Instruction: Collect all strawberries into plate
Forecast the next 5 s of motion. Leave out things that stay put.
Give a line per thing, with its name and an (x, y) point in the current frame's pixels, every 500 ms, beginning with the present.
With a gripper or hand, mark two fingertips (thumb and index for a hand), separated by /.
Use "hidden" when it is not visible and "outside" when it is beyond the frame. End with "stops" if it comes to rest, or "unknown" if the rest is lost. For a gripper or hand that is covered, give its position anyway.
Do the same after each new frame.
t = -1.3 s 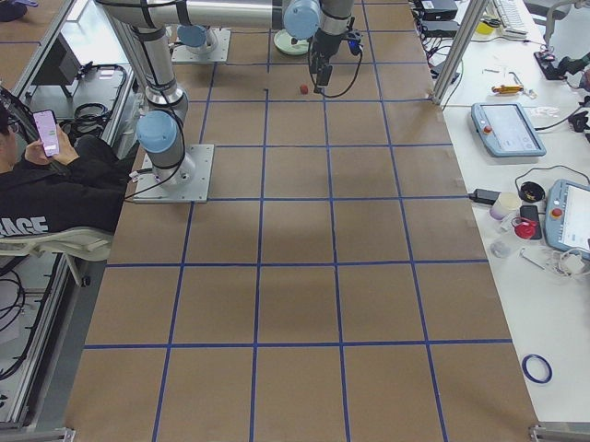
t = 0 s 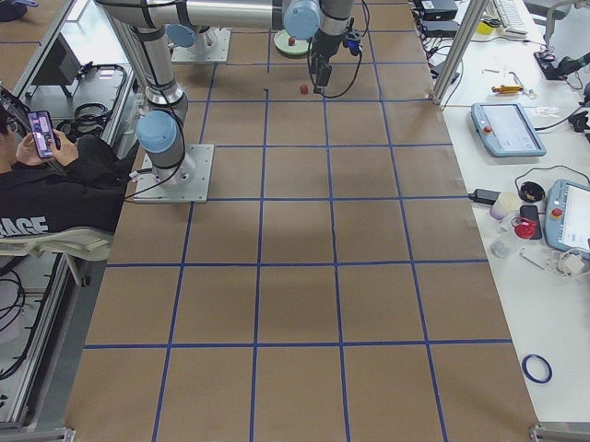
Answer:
red strawberry: (303, 89) (303, 89) (303, 89) (303, 89) hidden hidden hidden hidden (282, 41) stops
hand on the right: (53, 130)/(51, 143) (58, 131)/(52, 145) (56, 137)/(51, 141) (49, 146)/(47, 133) (50, 147)/(50, 131) (50, 147)/(53, 130) (51, 148)/(56, 129) stops
robot's left gripper: (315, 59)/(316, 70) (311, 76)/(311, 86) (305, 83)/(306, 90) (301, 84)/(302, 88) (304, 68)/(304, 72) (303, 43)/(302, 47) (299, 32)/(297, 36) (304, 24)/(301, 36) (322, 10)/(320, 23) outside outside

